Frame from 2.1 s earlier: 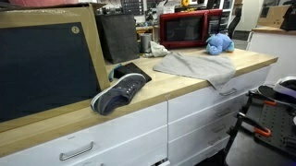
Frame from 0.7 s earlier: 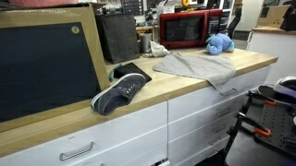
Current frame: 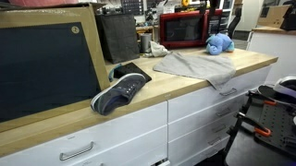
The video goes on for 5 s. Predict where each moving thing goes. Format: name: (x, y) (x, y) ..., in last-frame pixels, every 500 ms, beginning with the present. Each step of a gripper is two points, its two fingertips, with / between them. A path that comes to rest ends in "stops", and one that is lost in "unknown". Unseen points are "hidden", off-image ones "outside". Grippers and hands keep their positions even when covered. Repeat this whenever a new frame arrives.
gripper: (210, 17)/(202, 14) (220, 38)/(212, 39) (228, 51)/(219, 54) (236, 55)/(227, 59) (237, 58)/(227, 62) (230, 58)/(218, 62) (234, 54)/(221, 58) (235, 53)/(223, 57) (237, 55)/(224, 57) (247, 56)/(234, 56) (243, 59)/(230, 57)

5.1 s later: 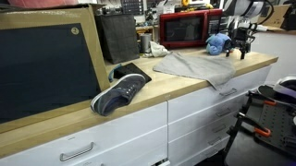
gripper: (242, 59)/(229, 57) (231, 59)/(219, 55) (230, 58)/(220, 54) (231, 59)/(222, 55) (230, 59)/(228, 58) (230, 59)/(229, 59) (234, 52)/(233, 52) (234, 47)/(233, 47) (226, 45)/(225, 45) (216, 46)/(214, 46) (199, 45)/(198, 45)

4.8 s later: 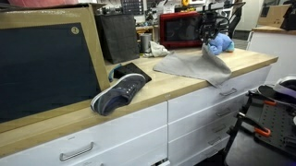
grey towel: (195, 66) (190, 66) (182, 64) (177, 63) stops
gripper: (205, 45)/(203, 45) (192, 45)/(191, 45) (181, 43)/(180, 43) (176, 46)/(175, 46) (176, 51)/(174, 50) (180, 43)/(174, 40) (199, 42)/(186, 40) (210, 49)/(195, 47) (218, 50)/(202, 46) (218, 51)/(203, 47) (210, 51)/(195, 46)

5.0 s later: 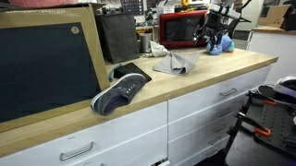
gripper: (210, 51)/(195, 46) (196, 53)/(183, 48) (189, 57)/(176, 51) (184, 62)/(171, 56) (184, 67)/(172, 62) (187, 69)/(175, 65) (187, 68)/(174, 64) (187, 67)/(175, 63) (184, 69)/(172, 63) (179, 70)/(171, 66) (175, 68)/(174, 68)

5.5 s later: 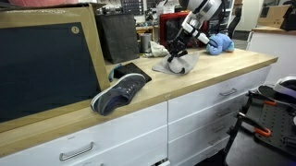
gripper: (169, 62)/(169, 62) (160, 60)/(160, 59) (153, 55)/(151, 54) (156, 51)/(146, 44) (160, 50)/(149, 42) (161, 53)/(151, 46) (164, 53)/(154, 47) (167, 55)/(157, 50) (167, 54)/(157, 50) stops

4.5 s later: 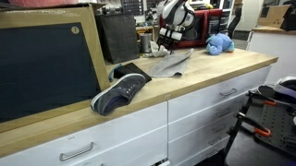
gripper: (170, 54)/(159, 50) (169, 55)/(158, 51) (170, 55)/(159, 51) (169, 56)/(158, 52) (165, 56)/(159, 54) (164, 55)/(161, 55) (170, 55)/(161, 53) (172, 55)/(161, 54) (174, 56)/(163, 56) (172, 57)/(166, 57) (172, 57)/(166, 56)

